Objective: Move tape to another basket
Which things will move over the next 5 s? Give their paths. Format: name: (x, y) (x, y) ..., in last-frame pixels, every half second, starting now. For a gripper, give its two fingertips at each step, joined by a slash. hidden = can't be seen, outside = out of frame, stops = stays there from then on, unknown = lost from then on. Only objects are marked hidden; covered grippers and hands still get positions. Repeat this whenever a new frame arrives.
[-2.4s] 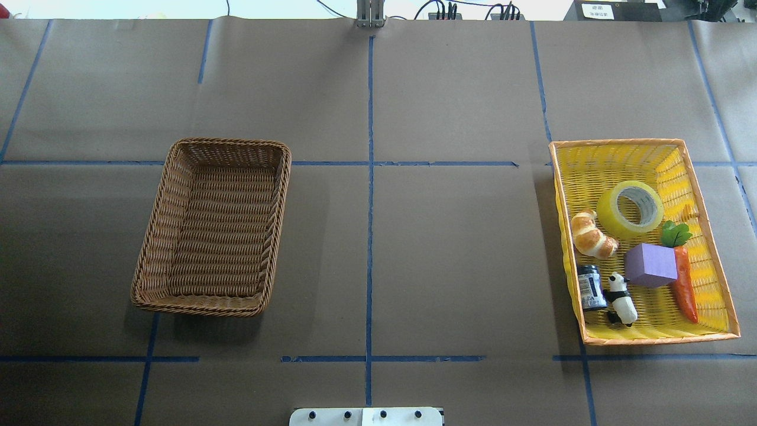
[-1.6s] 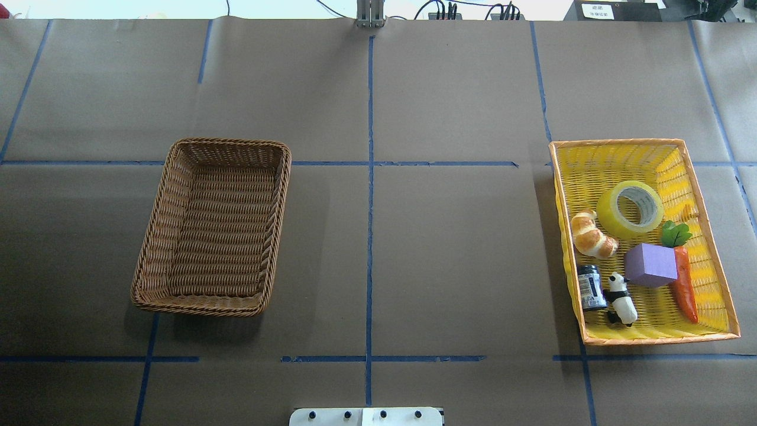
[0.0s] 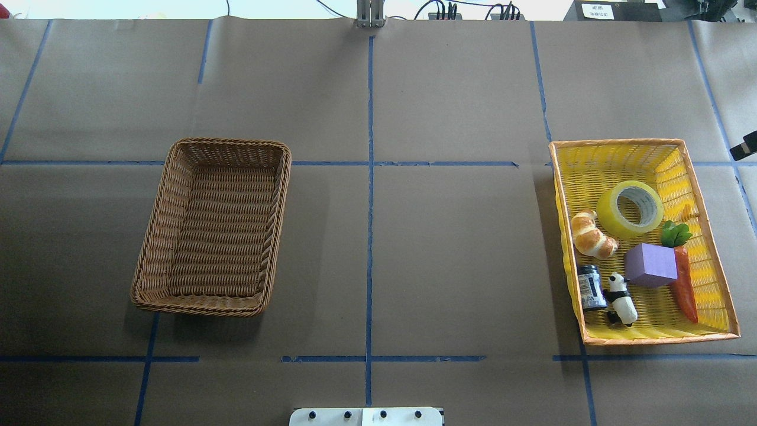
yellow tape roll: (630, 209) (630, 209) (630, 209) (630, 209) (630, 209) (630, 209) (630, 206) (645, 179) (618, 140) (540, 127) (471, 155)
robot's left gripper: outside outside outside outside outside outside outside outside outside outside (58, 173)/(89, 163)
robot's right gripper: (731, 156)/outside (673, 170)/(715, 163) (645, 190)/(684, 184) (636, 206)/(675, 198) (632, 210)/(670, 202) (632, 209)/(665, 202) (641, 206)/(649, 205) (656, 183)/(664, 182) (632, 144)/(639, 145) (549, 140)/(557, 144) (481, 170)/(487, 176)

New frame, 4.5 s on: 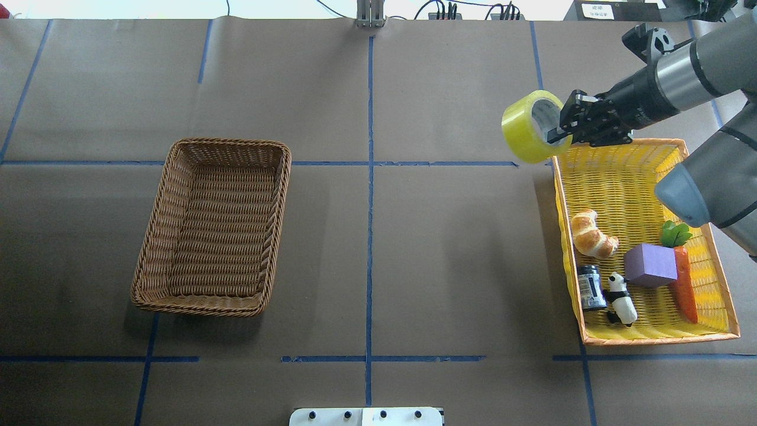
yellow tape roll: (537, 127) (469, 156) (422, 189) (397, 211) (386, 251) (376, 282) (360, 305) (355, 310) (352, 313) (349, 316) (344, 317)
robot's left gripper: outside (62, 174)/(93, 163) (168, 195)/(197, 166) (227, 213)/(240, 167) (263, 225)/(256, 157) (296, 260)/(282, 185) (328, 283)/(317, 208) (347, 300)/(336, 225) (353, 301)/(343, 226) (356, 303)/(347, 231) (359, 306)/(352, 238)
robot's right gripper: (547, 141)/(554, 145) (479, 172)/(485, 177) (429, 208)/(435, 215) (402, 228)/(407, 235) (386, 266)/(390, 273) (377, 298)/(380, 304) (363, 318)/(366, 325) (358, 324)/(361, 331) (354, 329)/(357, 336) (351, 330)/(354, 336) (345, 331)/(349, 337)

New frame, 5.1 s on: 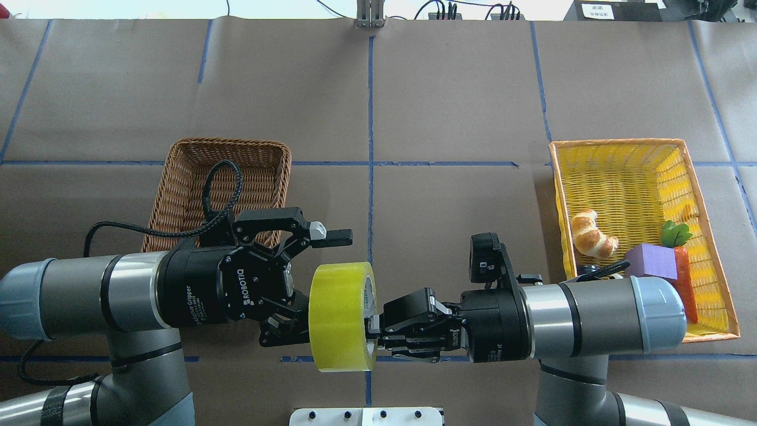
yellow tape roll: (343, 317) (342, 310) (342, 319) (312, 281) (283, 245) (264, 225) (248, 218) (225, 215) (213, 220) (205, 226) (214, 228)
robot's left gripper: (360, 306)/(353, 240) (366, 300)/(361, 253) (368, 286)/(366, 270) (349, 268)/(346, 252) (304, 214)/(302, 199) (283, 195)/(285, 183) (274, 200)/(280, 192) (253, 206)/(261, 201) (242, 216)/(251, 214) (233, 228)/(242, 227) (217, 229)/(248, 229)
robot's right gripper: (345, 331)/(349, 338) (345, 326)/(351, 339) (351, 317)/(363, 343) (355, 312)/(369, 341) (363, 291)/(375, 322) (386, 231)/(407, 258) (438, 181)/(471, 203) (491, 161)/(532, 173) (555, 142)/(599, 140) (600, 136)/(644, 130) (621, 138)/(665, 131)

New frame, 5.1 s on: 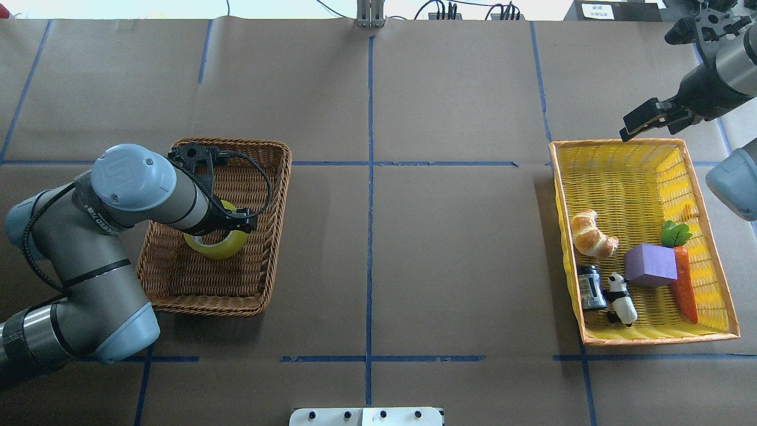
robot's left gripper: (212, 229)/(248, 229) (164, 204)/(212, 212) (58, 162)/(106, 173) outside/(2, 151) outside outside outside outside stops
robot's right gripper: (623, 138)/(667, 131) (660, 144)/(703, 133) (731, 160)/outside outside outside outside outside stops

